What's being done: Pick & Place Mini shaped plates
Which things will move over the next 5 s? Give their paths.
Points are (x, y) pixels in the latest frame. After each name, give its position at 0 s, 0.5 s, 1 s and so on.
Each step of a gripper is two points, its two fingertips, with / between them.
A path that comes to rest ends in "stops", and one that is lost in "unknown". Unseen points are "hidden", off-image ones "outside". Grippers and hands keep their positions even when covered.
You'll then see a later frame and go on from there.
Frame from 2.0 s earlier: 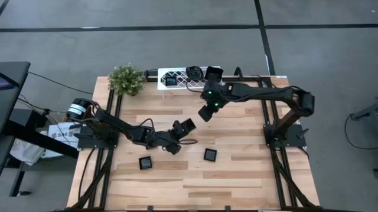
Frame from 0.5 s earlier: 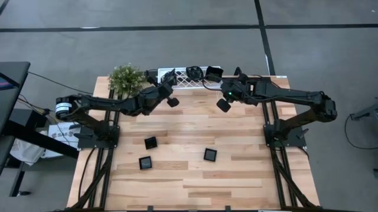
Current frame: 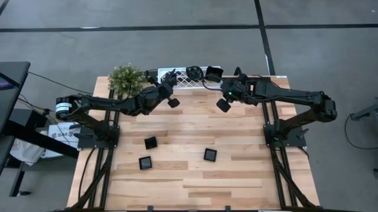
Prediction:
robot's left gripper: (174, 81)/(175, 82) (169, 79)/(169, 79) (171, 80)/(171, 81) (170, 79)/(171, 80) (171, 79)/(172, 79) (172, 79)/(173, 80) (171, 79)/(173, 80) (172, 79)/(176, 83) (161, 76)/(165, 79) (155, 66)/(157, 67) (155, 63)/(155, 64)

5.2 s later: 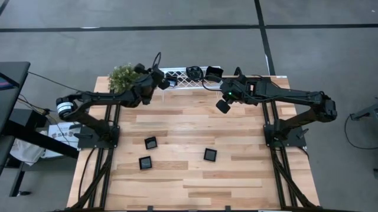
robot's left gripper: (157, 65)/(157, 65) (160, 64)/(160, 64) (157, 63)/(157, 64) (161, 66)/(161, 66) (161, 63)/(161, 63) (167, 68)/(167, 68) (166, 66)/(168, 67) (165, 63)/(167, 64) (170, 66)/(171, 68) (169, 64)/(171, 66) (167, 62)/(169, 63)

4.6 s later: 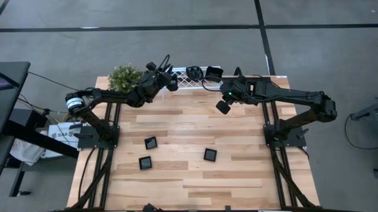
robot's left gripper: (170, 65)/(172, 66) (167, 61)/(169, 62) (166, 66)/(168, 67) (164, 106)/(166, 108) (162, 135)/(162, 136) (172, 136)/(171, 138) (173, 139)/(172, 143) (173, 140)/(172, 144) (173, 140)/(172, 144) (171, 138)/(170, 142) (162, 127)/(161, 131)
robot's right gripper: (223, 94)/(224, 92) (223, 94)/(224, 92) (223, 94)/(224, 92) (210, 116)/(210, 114) (205, 140)/(206, 137) (208, 144)/(208, 141) (203, 151)/(204, 149) (206, 153)/(206, 150) (202, 150)/(202, 148) (202, 145)/(202, 143) (210, 148)/(211, 146)

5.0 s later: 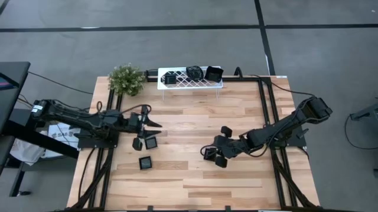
black square mini plate: (210, 155) (210, 155) (210, 155) (210, 155) (210, 155) (210, 154) (209, 156) (208, 157) (200, 150) (185, 133) (179, 126)
robot's left gripper: (162, 127)/(161, 131) (163, 131)/(163, 135) (165, 133)/(164, 137) stops
robot's right gripper: (210, 148)/(211, 146) (214, 147)/(214, 145) (213, 150)/(213, 148) (210, 150)/(212, 144) (210, 153)/(210, 147) (210, 153)/(210, 150) (212, 154)/(212, 152) (211, 153)/(211, 153) (204, 149)/(204, 149) (189, 130)/(189, 130) (184, 123)/(184, 123)

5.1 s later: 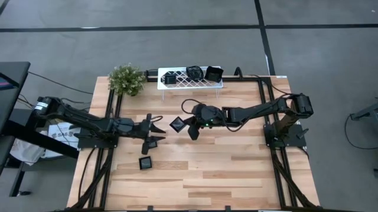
black square mini plate: (178, 124) (178, 125) (179, 123) (179, 124) (180, 124) (180, 125) (179, 125) (177, 122) (169, 108) (168, 92) (170, 80)
robot's left gripper: (166, 133)/(166, 138) (167, 126)/(168, 133) (167, 128)/(167, 133) (177, 128)/(177, 131) (179, 130)/(178, 132) (179, 131)/(179, 132) (179, 131)/(179, 131) (178, 130)/(178, 130) (171, 115)/(171, 115) (167, 99)/(167, 100) (173, 85)/(173, 85)
robot's right gripper: (183, 123)/(183, 123) (183, 123)/(183, 123) (184, 122)/(184, 122) (185, 123)/(185, 123) (185, 123)/(185, 123) (184, 124)/(184, 124) (184, 124)/(185, 124) (187, 120)/(189, 118) (201, 112)/(204, 109) (209, 120)/(211, 117) (212, 135)/(213, 132)

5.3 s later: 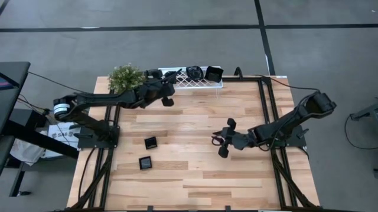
robot's left gripper: (173, 81)/(173, 81) (174, 81)/(174, 81) (172, 82)/(172, 83) (172, 82)/(173, 83) (172, 80)/(174, 84) (172, 79)/(175, 86) (167, 75)/(171, 81) (165, 65)/(169, 69) (169, 64)/(171, 68) (167, 61)/(170, 65) (167, 60)/(170, 63)

